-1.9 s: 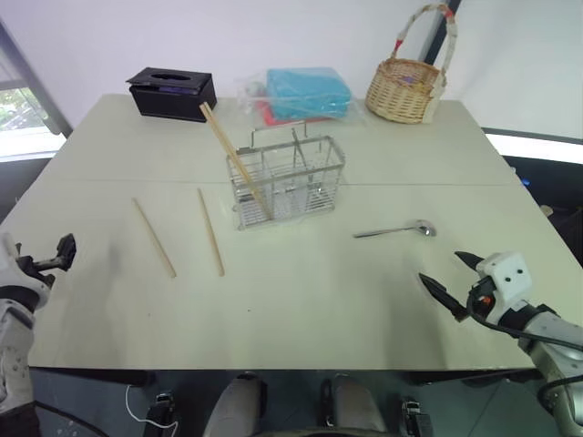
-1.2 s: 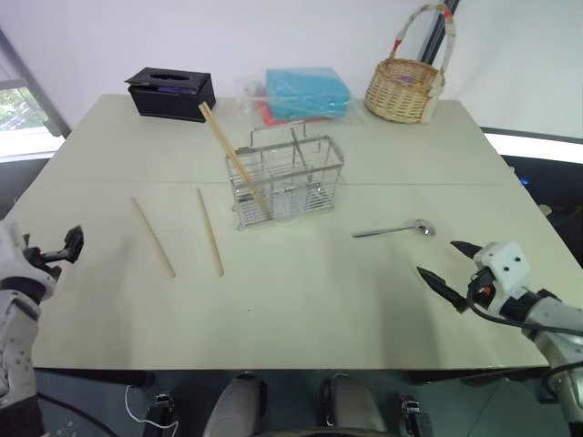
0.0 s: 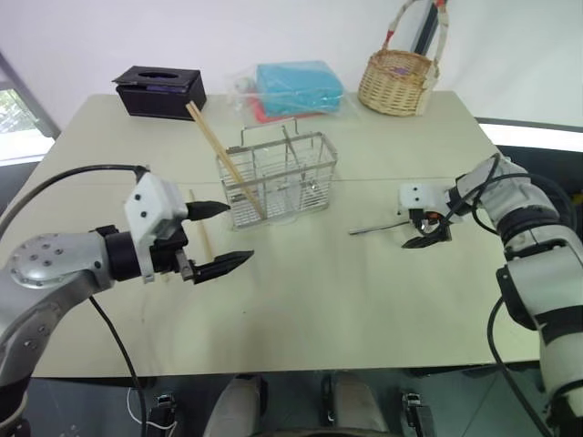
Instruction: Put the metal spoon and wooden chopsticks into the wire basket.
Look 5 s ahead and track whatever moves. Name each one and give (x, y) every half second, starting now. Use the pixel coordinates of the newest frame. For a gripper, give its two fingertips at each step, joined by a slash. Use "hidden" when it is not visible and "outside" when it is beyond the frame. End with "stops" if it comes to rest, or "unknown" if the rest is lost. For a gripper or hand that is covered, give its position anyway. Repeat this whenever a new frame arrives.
metal spoon: (396, 230) (389, 221) (366, 220) (341, 197) (316, 173) (312, 158) (303, 159) (307, 160) (310, 160) (314, 160) (315, 160)
wooden chopstick: (144, 239) (144, 239) (148, 239) (146, 239) (145, 239) (144, 239) (144, 239) (149, 237) (151, 237) (154, 234) (104, 115)
wooden chopstick: (202, 233) (202, 233) (206, 233) (204, 233) (203, 233) (202, 233) (202, 233) (208, 231) (210, 230) (213, 229) (214, 229)
left gripper: (230, 207)/(254, 252) (227, 190)/(254, 235) (217, 167)/(246, 208) (214, 157)/(245, 199) (211, 148)/(243, 190) (188, 145)/(224, 179) (91, 163)/(134, 171) (90, 196)/(131, 197) (121, 208)/(151, 207) (137, 206)/(147, 204) (73, 79)/(80, 78)
right gripper: (398, 212)/(401, 247) (400, 218)/(400, 224) (375, 221)/(375, 227) (354, 181)/(346, 191) (333, 141)/(317, 155) (326, 123)/(305, 144) (345, 173)/(340, 209) (347, 201)/(346, 242) (344, 206)/(339, 246) (347, 201)/(339, 239) (354, 193)/(344, 229)

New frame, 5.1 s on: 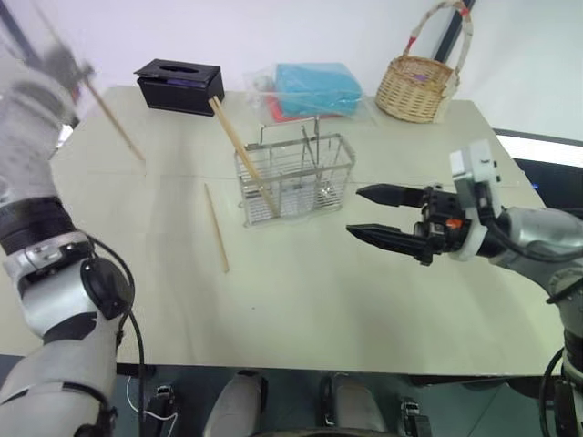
wooden chopstick: (91, 86) (212, 79) (250, 130) (253, 143) stops
wooden chopstick: (214, 229) (214, 229) (214, 229) (213, 229) (212, 230) (210, 230) (158, 169) (105, 107) (116, 40) (255, 91) (271, 144)
left gripper: (56, 47)/(64, 46) (196, 22)/(203, 22) (223, 58)/(257, 53) (207, 91)/(243, 85) (197, 151)/(230, 148) (190, 199)/(221, 198) (128, 128)/(150, 127) (66, 57)/(79, 56) (78, 10)/(85, 10) (251, 58)/(258, 58) (236, 67)/(275, 66)
right gripper: (355, 191)/(345, 227) (367, 185)/(353, 218) (375, 180)/(358, 209) (371, 183)/(355, 212) (362, 190)/(348, 220) (359, 196)/(345, 225) (363, 186)/(349, 216) (367, 176)/(352, 208) (376, 164)/(360, 195) (386, 162)/(368, 191) (388, 163)/(370, 192)

